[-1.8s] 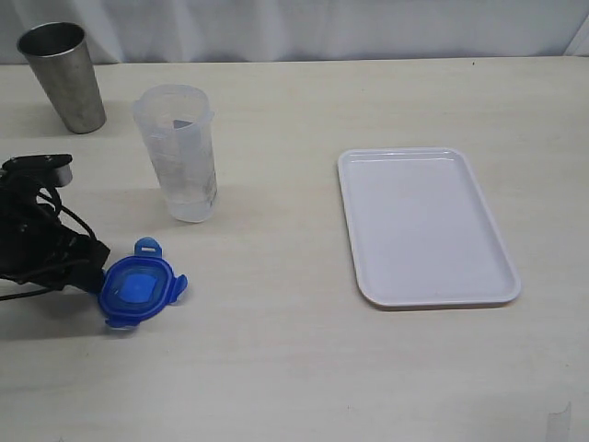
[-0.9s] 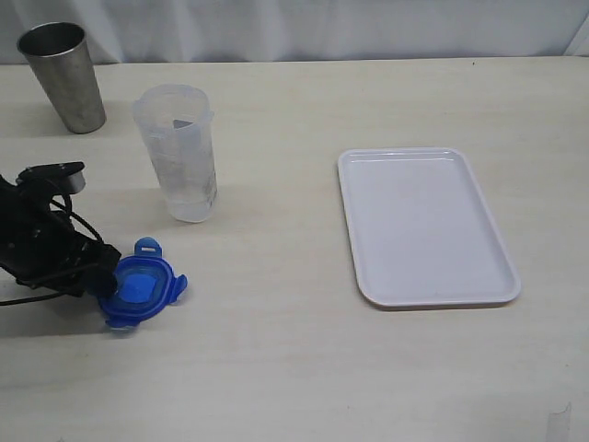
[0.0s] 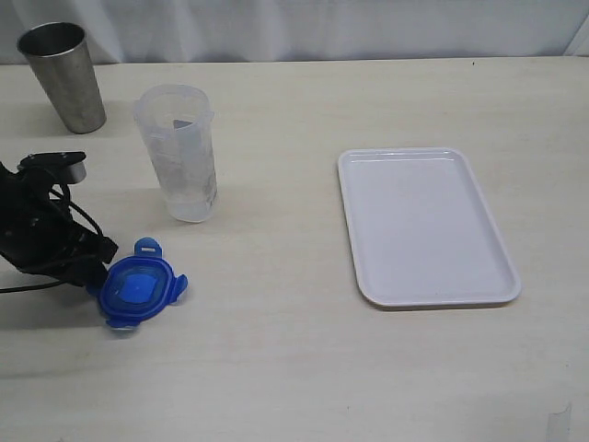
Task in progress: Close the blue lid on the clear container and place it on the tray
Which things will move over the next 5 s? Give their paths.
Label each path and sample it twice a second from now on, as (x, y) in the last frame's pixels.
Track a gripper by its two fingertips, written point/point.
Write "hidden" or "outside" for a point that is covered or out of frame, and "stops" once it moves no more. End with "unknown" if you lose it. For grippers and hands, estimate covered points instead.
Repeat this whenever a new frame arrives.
blue lid: (136, 286) (136, 286) (139, 289) (137, 280) (103, 194) (62, 76) (82, 20) (131, 15) (158, 29) (174, 42) (179, 44)
robot's left gripper: (91, 279)/(108, 282) (91, 277)/(107, 279) (98, 285)/(109, 286) (106, 277)/(109, 278) (80, 182)/(83, 183) (27, 67)/(30, 69) outside outside (146, 12)/(148, 15) (147, 11)/(148, 14) (160, 9)/(161, 13)

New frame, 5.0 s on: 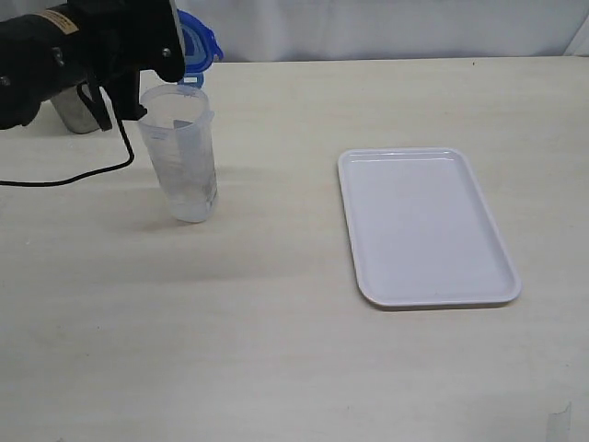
blue lid: (179, 44) (165, 38) (162, 43) (167, 44) (175, 46) (173, 52) (174, 51) (174, 50) (173, 62) (172, 79) (174, 83)
robot's left gripper: (160, 9)/(161, 13) outside/(149, 0) (139, 8)/(140, 12) (140, 13)/(141, 17) (150, 12)/(151, 15) (152, 19)/(153, 23) (152, 17)/(152, 21) (150, 18)/(151, 22) (150, 23)/(152, 27) (143, 64)/(144, 68) (145, 76)/(146, 79)

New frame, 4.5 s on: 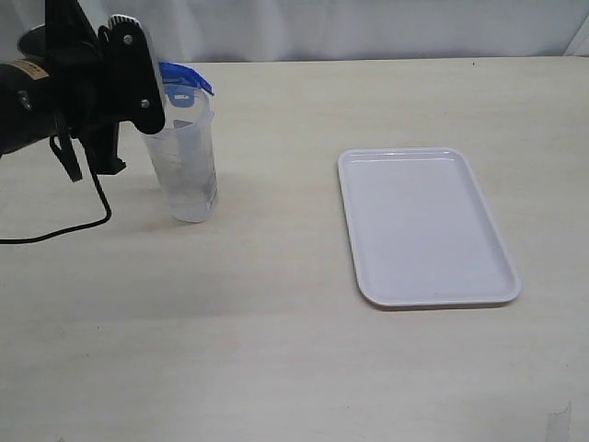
blue lid: (172, 79) (174, 83) (175, 87) (174, 86) (173, 89) (175, 91) (176, 91) (177, 93) (178, 97) (173, 98) (164, 98)
robot's left gripper: (143, 64)/(144, 68) (145, 76)/(146, 79) (157, 111)/(157, 114) (156, 108)/(156, 111) (154, 100)/(154, 104) (157, 110)/(157, 114) (157, 111)/(157, 115) (155, 107)/(155, 110) (158, 115)/(158, 118) (160, 123)/(160, 127) (142, 122)/(142, 125)

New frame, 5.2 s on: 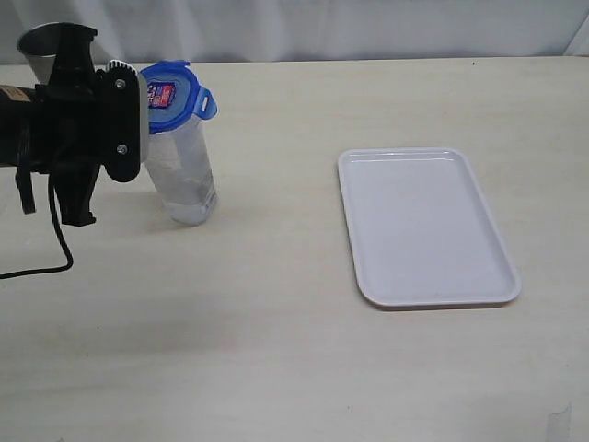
blue lid: (161, 98) (169, 98) (173, 102) stops
robot's left gripper: (144, 130)/(144, 133) (151, 117)/(151, 120) (153, 127)/(153, 130) (154, 121)/(153, 136) (154, 113)/(153, 145) (155, 101)/(154, 165) (150, 102)/(151, 171) (123, 58)/(144, 132) outside outside (109, 139)/(109, 139)

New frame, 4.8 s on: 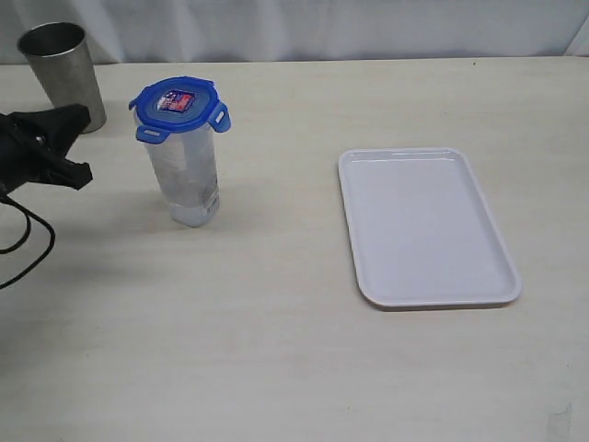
robot's left gripper: (87, 110)/(87, 110) (138, 150)/(138, 150) (140, 145)/(140, 145) (140, 145)/(140, 145) (140, 145)/(140, 145) (137, 142)/(137, 142) (140, 145)/(140, 145) stops
robot's right gripper: outside outside (358, 29)/(361, 28) (231, 59)/(234, 58) (208, 33)/(211, 31) (330, 8)/(333, 6) (204, 59)/(207, 57) (190, 69)/(193, 67) (175, 97)/(178, 95) stops

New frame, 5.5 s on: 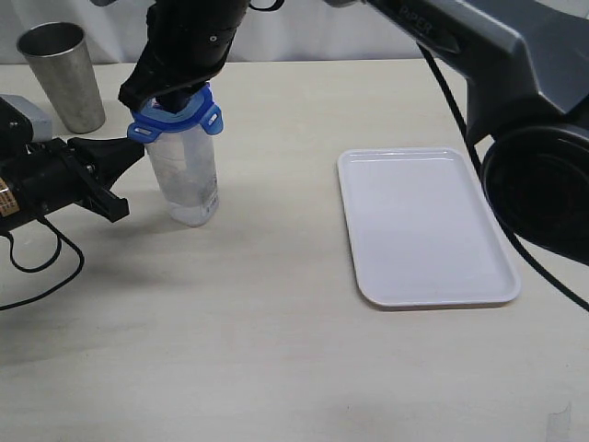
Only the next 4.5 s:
robot's left gripper: (142, 147)/(142, 147) (141, 146)/(141, 146) (141, 145)/(141, 145) (140, 145)/(140, 145) (140, 145)/(140, 145) (140, 145)/(140, 145) (137, 143)/(143, 147) (130, 141)/(172, 185) (180, 146)/(219, 190) (195, 146)/(226, 178)
robot's right gripper: (167, 102)/(169, 100) (149, 80)/(163, 67) (185, 72)/(199, 59) (178, 81)/(181, 78) (176, 96)/(178, 94) stops

